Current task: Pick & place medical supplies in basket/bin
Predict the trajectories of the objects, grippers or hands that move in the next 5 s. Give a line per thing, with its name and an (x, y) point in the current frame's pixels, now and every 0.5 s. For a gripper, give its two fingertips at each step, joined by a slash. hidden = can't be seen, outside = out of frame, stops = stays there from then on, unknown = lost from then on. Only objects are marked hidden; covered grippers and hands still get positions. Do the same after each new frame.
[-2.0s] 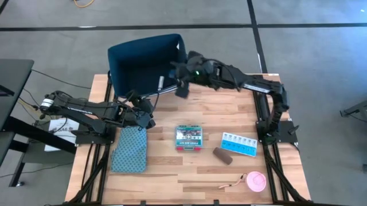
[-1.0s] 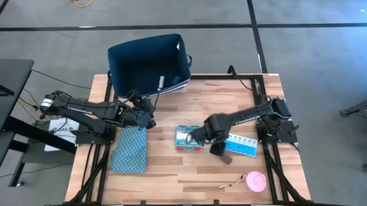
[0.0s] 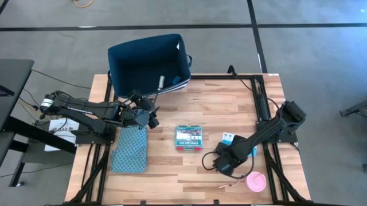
brown bandage roll: hidden hidden hidden hidden (197, 136) (178, 81) hidden hidden hidden (173, 74) (173, 74)
small white tube: (161, 82) (161, 82) (161, 82) (161, 82) (161, 82) (161, 82) (158, 82) (155, 81) (153, 82) (154, 87) (154, 88)
robot's left gripper: (155, 99)/(159, 106) (156, 102)/(161, 109) (156, 103)/(161, 110) (156, 104)/(161, 111) (158, 108)/(161, 115) (159, 111)/(162, 119) (159, 112)/(162, 120) (158, 107)/(162, 114) stops
robot's right gripper: (229, 160)/(233, 152) (224, 165)/(228, 157) (220, 165)/(224, 158) (218, 166)/(221, 160) (198, 143)/(199, 138) (173, 78)/(176, 74) (169, 70)/(171, 66) (167, 71)/(171, 64) (164, 70)/(169, 62) (174, 85)/(177, 76) (201, 123)/(202, 115)

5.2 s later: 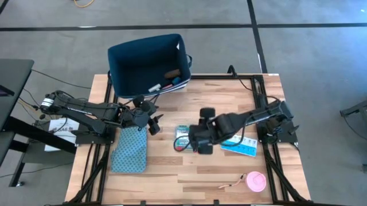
first aid kit box: (189, 137) (189, 137) (189, 137) (189, 137) (189, 137) (189, 137) (188, 138) (187, 138) (187, 137) (188, 129) (188, 121)
robot's right gripper: (199, 133)/(199, 126) (192, 148)/(192, 140) (191, 154)/(191, 147) (192, 155)/(191, 148) (190, 153)/(190, 147) (189, 156)/(189, 149) (189, 155)/(189, 148) (188, 155)/(188, 148) (189, 156)/(189, 149) (189, 152)/(189, 148) (189, 148)/(189, 148)

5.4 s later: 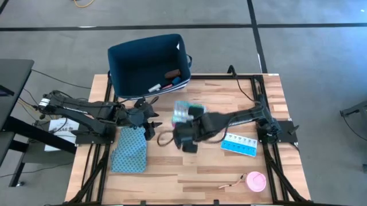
first aid kit box: (189, 115) (174, 85) (160, 63) (150, 74) (141, 84) stops
round pink case with strap: (255, 181) (255, 181) (255, 181) (255, 181) (255, 181) (255, 181) (255, 181) (255, 181) (255, 181) (255, 181) (246, 179)
robot's right gripper: (187, 128)/(187, 128) (165, 74)/(166, 74) (161, 71)/(161, 71) (159, 72)/(161, 69) (167, 76)/(169, 70) (198, 115)/(201, 108) (209, 161)/(210, 153) (226, 175)/(228, 168) (230, 190)/(231, 183) (231, 187)/(232, 180) (225, 187)/(226, 186)

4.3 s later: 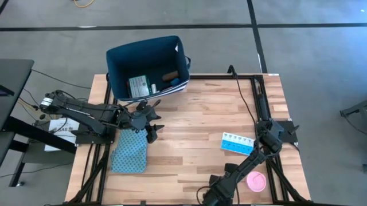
round pink case with strap: (255, 181) (254, 181) (234, 176) (200, 149) (191, 114) (170, 84) (168, 81) (165, 84) (159, 85) stops
robot's right gripper: (232, 188)/(233, 181) (230, 186)/(230, 184) (205, 176)/(205, 176) (194, 137)/(194, 136) (186, 90)/(186, 90) (172, 44)/(172, 43) (161, 60)/(161, 60) (164, 68)/(166, 64) (172, 71)/(175, 64) (190, 90)/(193, 83) (207, 129)/(209, 122)

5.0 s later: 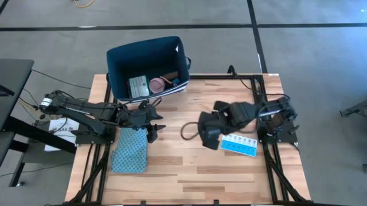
blue and white pill organizer: (239, 144) (239, 144) (229, 144) (220, 145) (212, 145) stops
robot's left gripper: (163, 118)/(166, 125) (166, 122)/(169, 129) (173, 123)/(177, 129) (175, 122)/(178, 128) (176, 123)/(179, 129) (183, 114)/(186, 121) (186, 119)/(187, 126) (190, 128)/(191, 135) (193, 138)/(191, 145) (191, 141)/(190, 148) (192, 141)/(192, 149)
robot's right gripper: (207, 129)/(209, 122) (234, 135)/(237, 130) (232, 148)/(236, 142) (223, 144)/(225, 140) (202, 151)/(203, 147) (218, 161)/(220, 157) (226, 143)/(226, 143) (225, 148)/(225, 148) (225, 145)/(225, 145) (225, 143)/(225, 143) (218, 150)/(218, 150)

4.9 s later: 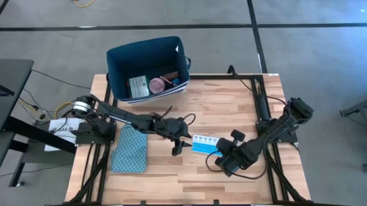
robot's left gripper: (191, 139)/(191, 146) (193, 144)/(193, 150) (194, 145)/(194, 149) (193, 137)/(194, 140) (189, 125)/(190, 127) (196, 131)/(197, 133) (196, 145)/(197, 148) (194, 142)/(195, 145) (199, 142)/(200, 146) stops
robot's right gripper: (221, 145)/(221, 145) (217, 156)/(217, 156) (229, 148)/(229, 148) (230, 148)/(230, 148) (227, 146)/(227, 146) (227, 143)/(227, 143) (215, 133)/(215, 133) (218, 142)/(218, 142) (234, 138)/(234, 138) (236, 133)/(236, 133) (228, 132)/(228, 132)

